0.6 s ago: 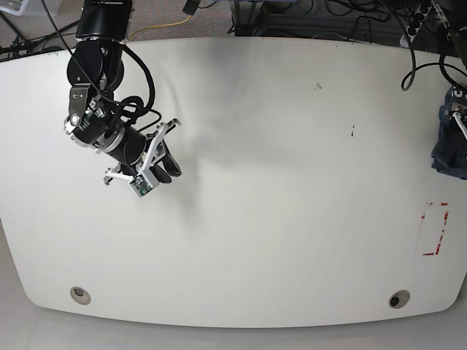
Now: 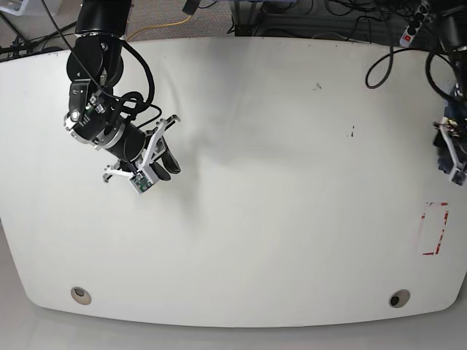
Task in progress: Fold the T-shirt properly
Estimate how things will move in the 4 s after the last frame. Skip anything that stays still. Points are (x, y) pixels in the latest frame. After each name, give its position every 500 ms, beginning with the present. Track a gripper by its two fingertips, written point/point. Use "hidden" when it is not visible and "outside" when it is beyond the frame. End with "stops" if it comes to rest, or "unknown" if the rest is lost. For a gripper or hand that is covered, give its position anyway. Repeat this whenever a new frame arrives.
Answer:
robot's left gripper: outside/(454, 158) (399, 173)/(371, 164) (372, 118)/(343, 113) (365, 46)/(335, 41) outside outside outside (343, 4)/(322, 1) (337, 8)/(316, 6)
robot's right gripper: (175, 172)/(168, 177) (166, 162)/(158, 167) (126, 119)/(118, 122) (124, 53)/(116, 55) outside outside outside (176, 11)/(170, 11) (171, 18)/(165, 18)

